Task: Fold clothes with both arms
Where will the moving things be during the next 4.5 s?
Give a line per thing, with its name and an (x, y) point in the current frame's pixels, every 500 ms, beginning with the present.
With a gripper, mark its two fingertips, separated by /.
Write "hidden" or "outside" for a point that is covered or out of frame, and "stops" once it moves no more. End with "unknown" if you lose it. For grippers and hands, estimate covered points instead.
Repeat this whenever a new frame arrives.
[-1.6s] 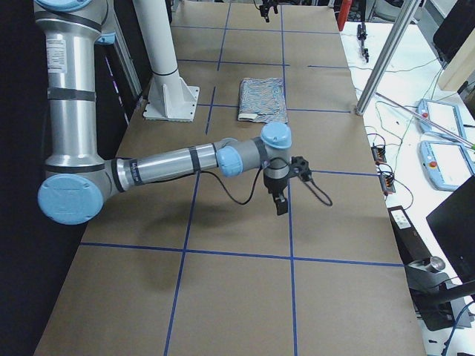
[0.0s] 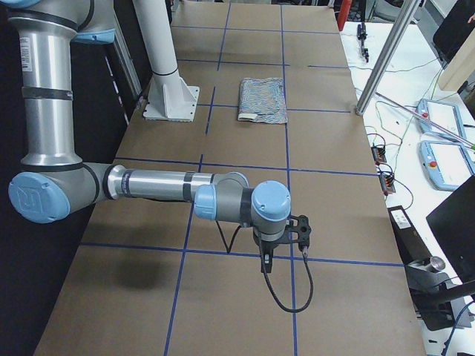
robot's right gripper: (267, 237)/(266, 266) (251, 237)/(250, 264) (248, 238)/(248, 265) (248, 238)/(248, 265) (248, 238)/(248, 265) (243, 241)/(241, 268) stops

